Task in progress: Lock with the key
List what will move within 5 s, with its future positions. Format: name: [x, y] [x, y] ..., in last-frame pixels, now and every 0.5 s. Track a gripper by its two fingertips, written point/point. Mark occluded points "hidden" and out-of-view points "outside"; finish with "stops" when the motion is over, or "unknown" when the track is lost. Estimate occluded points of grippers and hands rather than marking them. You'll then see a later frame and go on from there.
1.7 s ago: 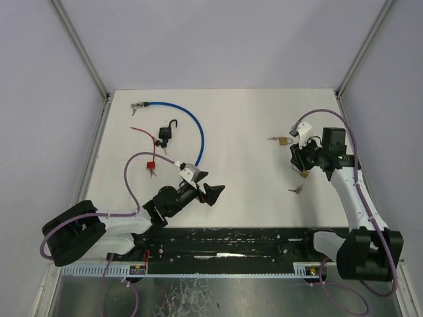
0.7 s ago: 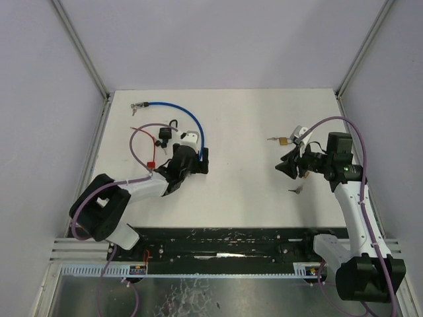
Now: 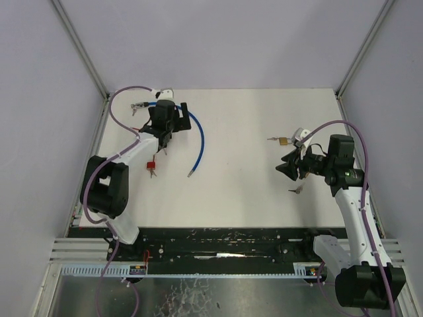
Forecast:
black padlock: hidden hidden [167, 131] [167, 131] [167, 131] [168, 132] [176, 126] [192, 116] [217, 143] [236, 167] [245, 174]
black-headed keys: [162, 145] [162, 145] [162, 145] [162, 145] [162, 145] [163, 146] [171, 142] [188, 137] hidden hidden hidden
robot's left gripper: [165, 123]/[187, 120] [158, 120]/[179, 116] [152, 127]/[171, 126] [155, 129]/[171, 129] [156, 132]/[171, 132] [159, 132]/[170, 132] [161, 122]/[173, 122] [184, 119]/[196, 119] [214, 139]/[224, 146] [232, 162]/[240, 174] [242, 160]/[249, 172]
robot's right gripper: [276, 167]/[281, 159] [276, 167]/[281, 159] [276, 168]/[281, 159] [276, 168]/[281, 159] [276, 168]/[281, 159] [276, 168]/[281, 159] [275, 168]/[280, 160] [274, 169]/[278, 160] [272, 170]/[277, 161] [268, 176]/[272, 164] [259, 180]/[263, 173]

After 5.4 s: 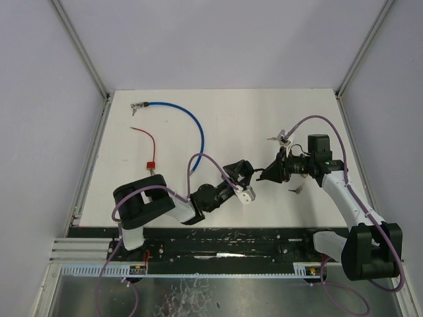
black padlock: [248, 171] [248, 171] [249, 171] [250, 172] [251, 172] [252, 177] [253, 184] [252, 190] stops
black-headed keys: hidden hidden hidden hidden [237, 182] [238, 182] [240, 190] [240, 200] [241, 200] hidden [236, 202]
robot's left gripper: [244, 161]/[251, 172] [244, 161]/[251, 172] [242, 160]/[252, 175] [233, 162]/[247, 182] [241, 168]/[242, 170] [249, 164]/[251, 167] [222, 162]/[234, 182] [238, 173]/[241, 195] [251, 180]/[252, 195] [254, 189]/[253, 196] [254, 192]/[253, 198]
robot's right gripper: [260, 176]/[262, 173] [260, 176]/[261, 174] [263, 174]/[263, 174] [263, 176]/[263, 176] [263, 177]/[263, 177] [263, 178]/[263, 178] [263, 181]/[263, 181] [264, 189]/[264, 189] stops

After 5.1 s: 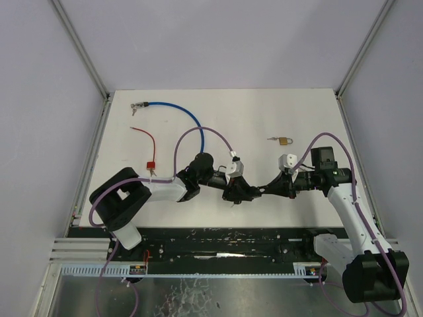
robot's left gripper: [254, 192]/[253, 199] [253, 189]/[253, 196] [244, 185]/[244, 191] [245, 186]/[245, 192] [246, 187]/[246, 193] [246, 187]/[246, 194] [248, 191]/[248, 198] [251, 195]/[251, 201] [251, 193]/[251, 199] [249, 194]/[249, 200] [247, 193]/[247, 199]
robot's right gripper: [263, 189]/[263, 189] [263, 188]/[263, 186] [264, 186]/[266, 173] [265, 188]/[265, 177] [262, 187]/[262, 183] [261, 185]/[261, 185] [261, 187]/[261, 187] [262, 190]/[262, 190] [261, 189]/[261, 189] [261, 195]/[261, 195] [259, 195]/[259, 195]

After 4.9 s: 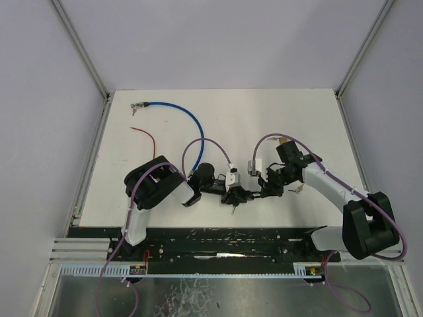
black padlock: [247, 195] [246, 192] [243, 190] [237, 194] [239, 191] [241, 188] [248, 196] [247, 192] [247, 192] [251, 190] [259, 191]
black-headed keys: [235, 205] [234, 204] [231, 203] [227, 201] hidden hidden [233, 209] hidden hidden [238, 193] [246, 198]
robot's left gripper: [248, 193]/[248, 199] [246, 191]/[246, 197] [243, 189]/[243, 195] [240, 190]/[240, 196] [239, 190]/[239, 195] [244, 183]/[245, 189] [250, 192]/[251, 198] [247, 186]/[249, 193] [248, 188]/[250, 195] [236, 176]/[246, 200] [248, 180]/[251, 197]
robot's right gripper: [259, 195]/[259, 195] [256, 191]/[256, 191] [250, 187]/[250, 187] [246, 198]/[246, 198] [247, 195]/[247, 195] [255, 186]/[253, 165] [261, 199]/[259, 174] [258, 197]/[256, 184] [256, 190]/[255, 188] [262, 186]/[262, 186] [269, 188]/[269, 188]

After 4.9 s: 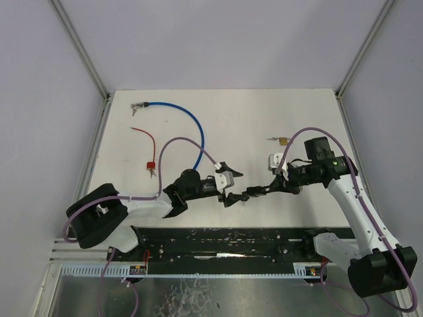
black padlock: [258, 191] [260, 193] [259, 194] [258, 195] [257, 195] [255, 195] [250, 196] [249, 196] [250, 196] [258, 195] [266, 194]
black-headed keys: [245, 197] [249, 199] hidden hidden hidden hidden [245, 206] [242, 205] [242, 205] [247, 202] [251, 199]
robot's left gripper: [244, 177]/[249, 196] [256, 188]/[257, 201] [259, 193]/[259, 205] [260, 189]/[260, 200] [260, 193]/[261, 199] [257, 195]/[258, 201] [251, 193]/[251, 199] [249, 191]/[250, 197] [248, 191]/[249, 196] [249, 187]/[250, 194] [245, 179]/[248, 198]
robot's right gripper: [269, 188]/[269, 188] [269, 190]/[269, 190] [268, 192]/[268, 192] [267, 192]/[267, 192] [266, 191]/[266, 191] [263, 194]/[262, 190] [262, 195]/[261, 183] [263, 200]/[261, 187] [262, 195]/[262, 186] [262, 191]/[262, 191] [279, 189]/[279, 189]

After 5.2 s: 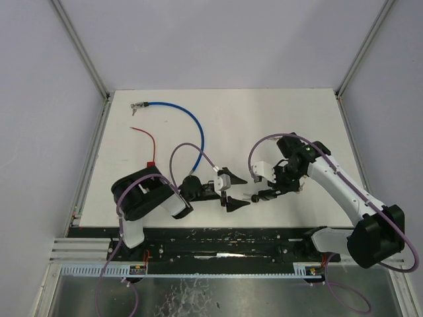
black padlock: [269, 194] [266, 197] [266, 197] [263, 196] [256, 195] [253, 196] [252, 197] [250, 195] stops
black-headed keys: [253, 198] [253, 199] [253, 199] [249, 197] [245, 196] hidden hidden hidden hidden hidden [235, 197]
robot's left gripper: [247, 182]/[251, 201] [256, 187]/[260, 204] [258, 189]/[261, 201] [250, 187]/[253, 202] [251, 186]/[253, 200] [254, 195]/[254, 200] [248, 196]/[249, 202] [245, 193]/[246, 199] [244, 192]/[245, 198] [243, 191]/[244, 197] [243, 187]/[245, 200]
robot's right gripper: [282, 191]/[282, 191] [278, 193]/[278, 193] [278, 194]/[278, 194] [275, 190]/[275, 190] [271, 193]/[271, 193] [268, 194]/[268, 193] [267, 196]/[267, 180] [258, 196]/[256, 179] [259, 199]/[258, 183] [258, 196]/[257, 188] [260, 192]/[260, 192]

